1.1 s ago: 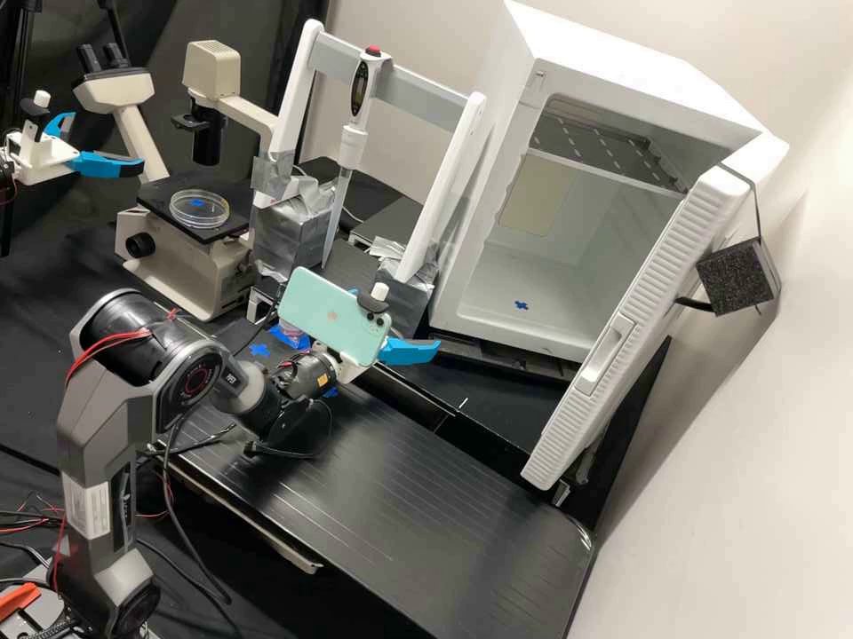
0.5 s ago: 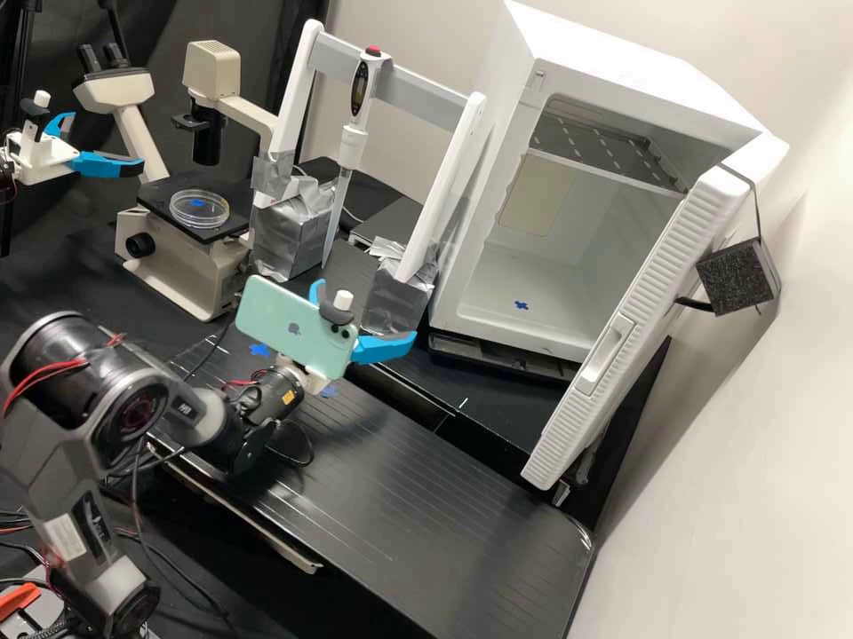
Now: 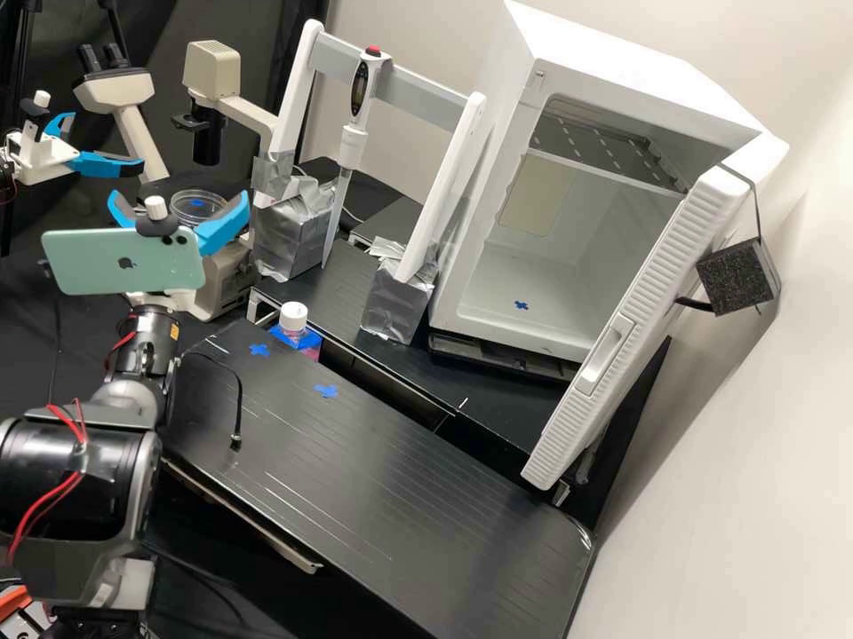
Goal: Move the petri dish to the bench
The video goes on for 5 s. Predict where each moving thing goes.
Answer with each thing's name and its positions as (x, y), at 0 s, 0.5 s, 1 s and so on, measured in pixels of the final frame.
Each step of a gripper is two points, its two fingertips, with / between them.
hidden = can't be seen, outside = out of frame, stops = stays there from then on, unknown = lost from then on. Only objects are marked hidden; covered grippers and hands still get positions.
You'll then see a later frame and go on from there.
robot's right gripper: (249, 203)/(135, 197) (219, 154)/(111, 158) (234, 174)/(138, 172) (241, 197)/(150, 188) (250, 207)/(161, 197) (245, 206)/(188, 199) (240, 204)/(183, 198) (232, 204)/(175, 199) (231, 207)/(173, 201) (233, 207)/(172, 199) (229, 228)/(161, 224)

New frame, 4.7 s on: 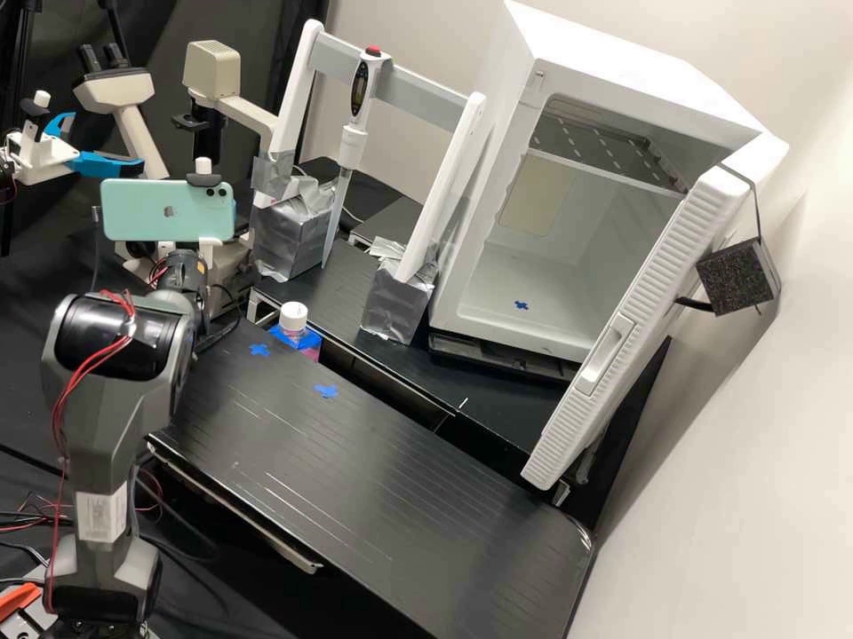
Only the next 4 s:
clear petri dish: hidden hidden hidden (288, 330) (306, 360) (322, 384) (327, 388) stops
robot's right gripper: (231, 201)/(166, 194) (239, 261)/(171, 256) (279, 305)/(212, 292) (328, 340)/(263, 320) (354, 395)/(296, 367) (364, 403)/(307, 374) (378, 417)/(288, 373) (378, 397)/(286, 354) (366, 322)/(269, 275)

